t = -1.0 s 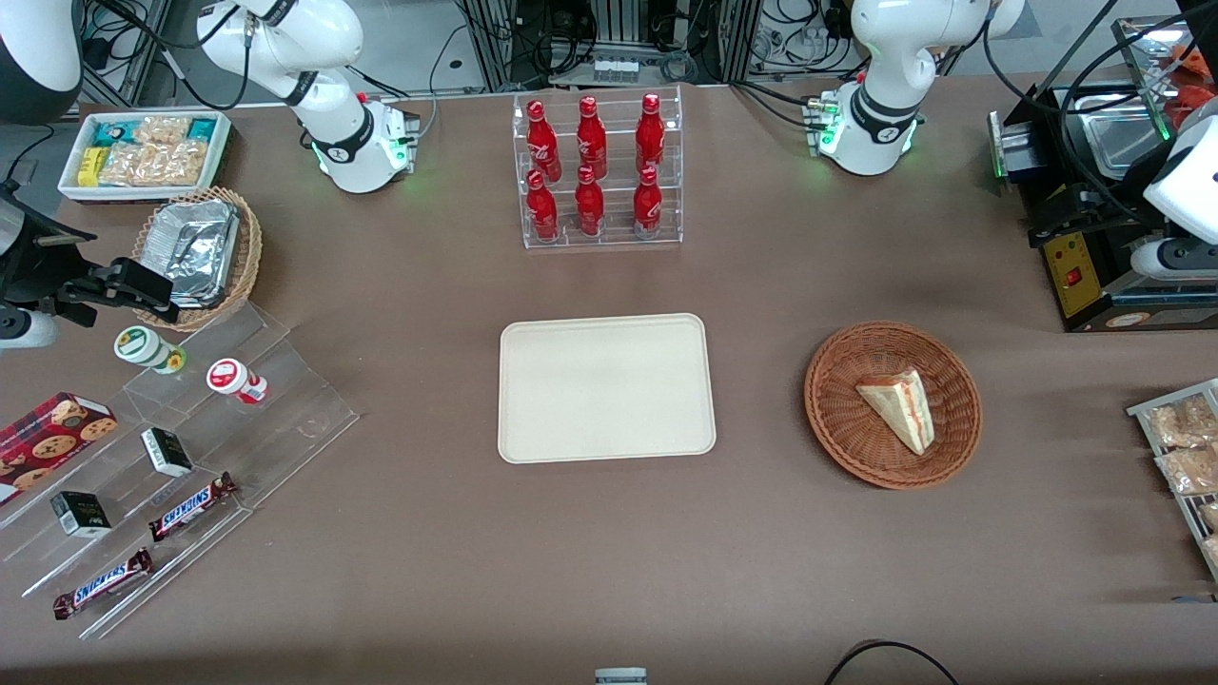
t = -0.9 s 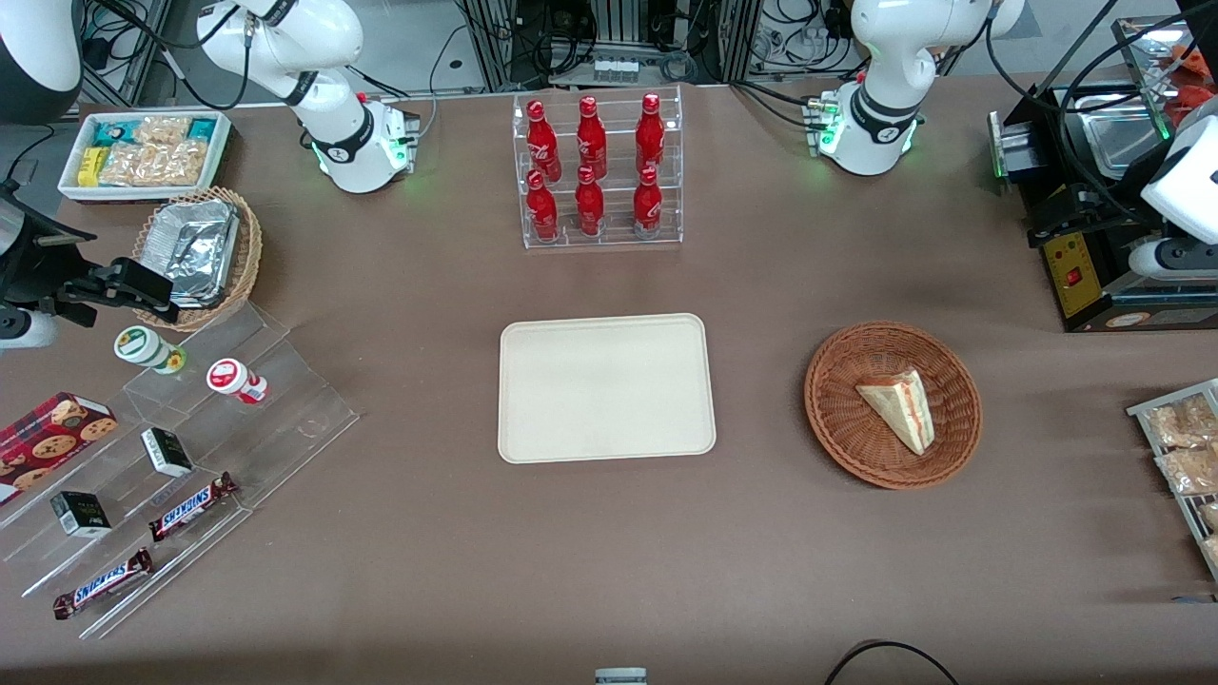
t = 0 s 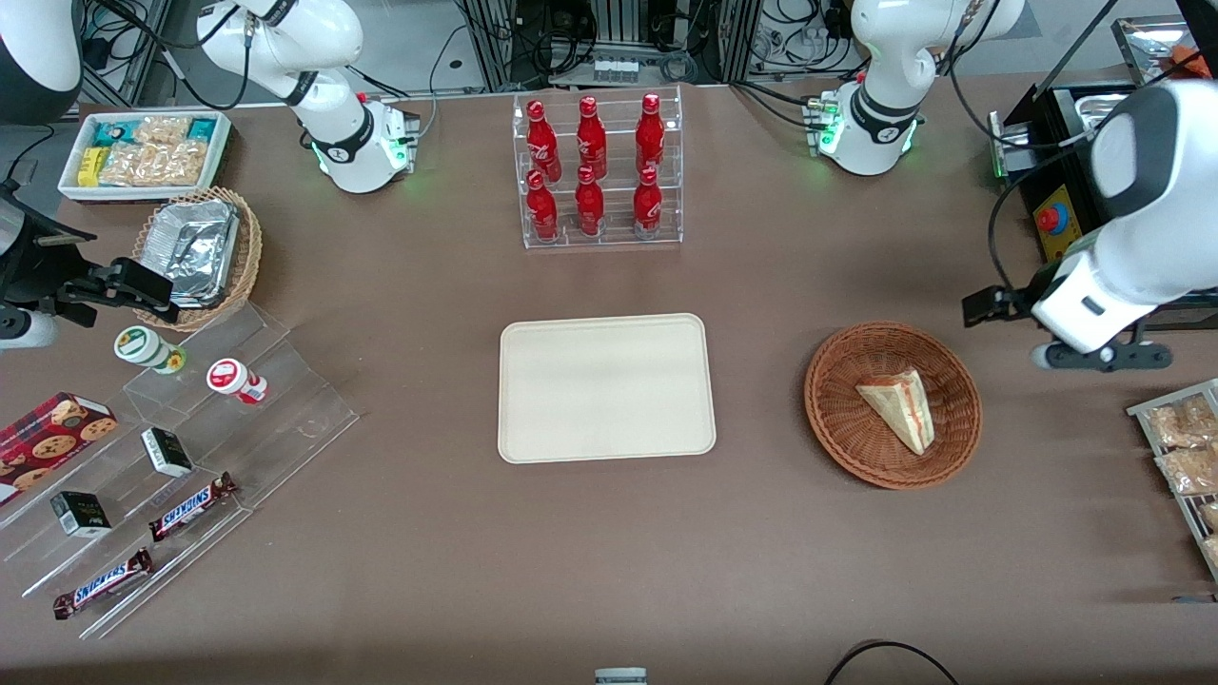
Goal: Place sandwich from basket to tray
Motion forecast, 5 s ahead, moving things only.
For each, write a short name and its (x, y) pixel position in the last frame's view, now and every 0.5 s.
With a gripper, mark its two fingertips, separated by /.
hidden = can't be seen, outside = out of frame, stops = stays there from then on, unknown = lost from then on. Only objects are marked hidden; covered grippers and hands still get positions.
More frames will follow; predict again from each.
triangular sandwich: (900, 407) (900, 407) (900, 407) (900, 407) (900, 407) (900, 407) (900, 407) (902, 403) (870, 400) (779, 403) (675, 393)
gripper: (971, 319)/(1038, 318) (937, 349)/(997, 349) (925, 361)/(981, 353) (904, 388)/(948, 360) (896, 398)/(935, 366) (888, 408)/(925, 377) (884, 405)/(913, 380) (894, 391)/(907, 380) (871, 384)/(880, 379) (771, 376)/(781, 373) (669, 364)/(678, 363)

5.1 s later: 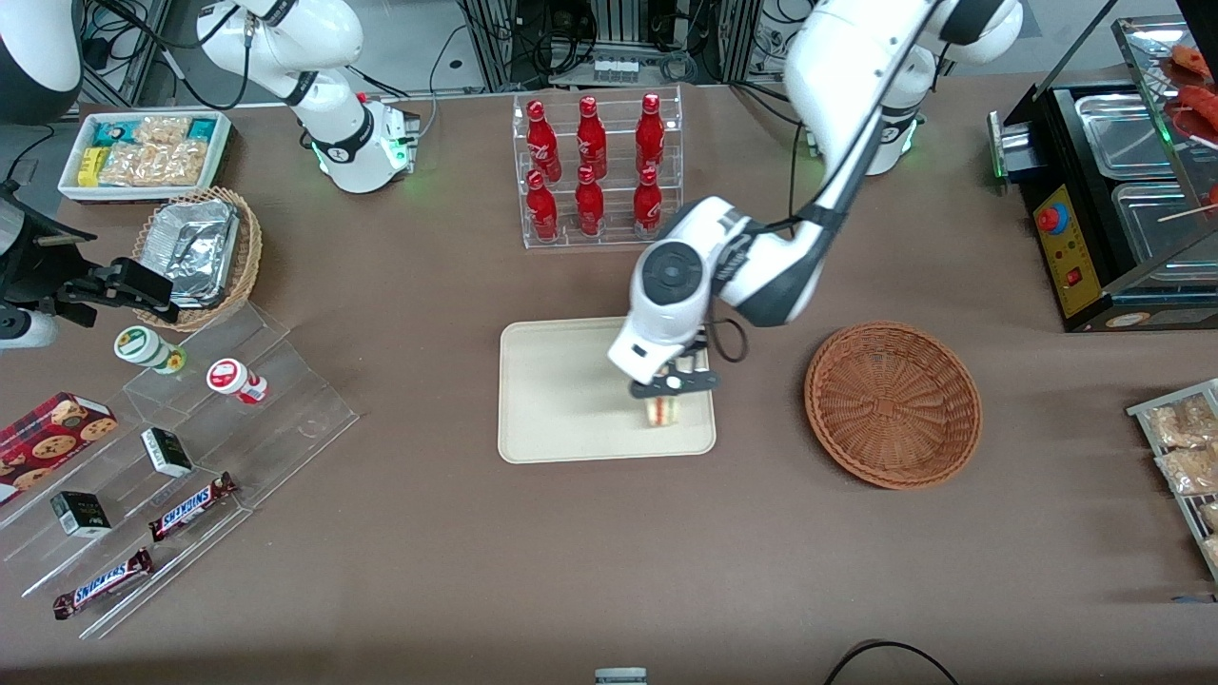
triangular sandwich: (660, 390) (607, 381) stops
gripper: (656, 361)/(666, 359) (603, 353)/(612, 352) (597, 362)/(606, 361) (598, 366)/(607, 364) (577, 369)/(618, 360) (563, 349)/(619, 337) (616, 373)/(677, 367) (764, 388)/(830, 391) (889, 353)/(959, 366) (959, 304)/(1035, 316) (1032, 261)/(1113, 270)

